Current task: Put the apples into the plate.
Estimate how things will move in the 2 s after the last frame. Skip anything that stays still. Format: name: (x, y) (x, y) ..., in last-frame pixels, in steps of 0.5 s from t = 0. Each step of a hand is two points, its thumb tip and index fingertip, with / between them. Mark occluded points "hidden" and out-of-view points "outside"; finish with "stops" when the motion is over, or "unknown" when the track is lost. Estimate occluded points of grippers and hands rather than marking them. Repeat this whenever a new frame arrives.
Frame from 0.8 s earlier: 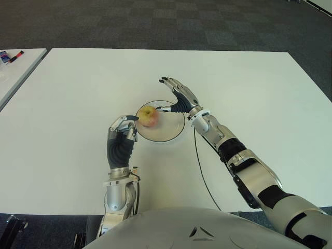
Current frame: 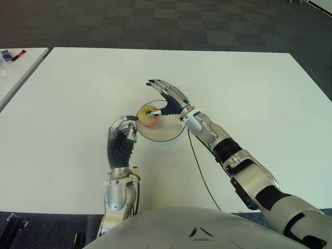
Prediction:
right robot hand: (146, 114)/(146, 84) (144, 119)/(143, 88) (145, 122)/(143, 92) (145, 124)/(143, 94) (146, 127)/(144, 96)

